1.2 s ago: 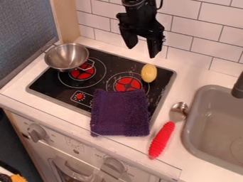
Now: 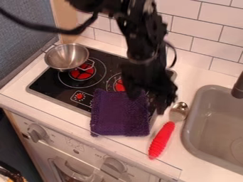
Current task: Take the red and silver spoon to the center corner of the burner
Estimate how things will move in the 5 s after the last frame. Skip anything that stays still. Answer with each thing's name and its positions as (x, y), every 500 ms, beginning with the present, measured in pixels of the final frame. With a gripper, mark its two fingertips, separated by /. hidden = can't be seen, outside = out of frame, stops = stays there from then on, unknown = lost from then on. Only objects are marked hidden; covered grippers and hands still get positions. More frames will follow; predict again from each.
red-handled silver spoon: (167, 131) (167, 131) (168, 131) (169, 130) (168, 126) (168, 114) (170, 84) (147, 48) (127, 52) (116, 59) (112, 64)
black robot gripper: (133, 99)/(161, 114) (140, 124)/(164, 141) (146, 139)/(168, 157) (151, 139)/(169, 152) (154, 136)/(167, 145) (156, 123)/(168, 132) (158, 92)/(170, 99) (135, 58)/(146, 62) (117, 60)/(127, 64) (106, 66)/(116, 70) (100, 71)/(115, 76)

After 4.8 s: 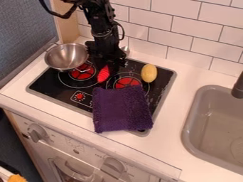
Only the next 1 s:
black robot gripper: (103, 71)/(113, 75) (97, 70)/(117, 78) (92, 63)/(115, 71)

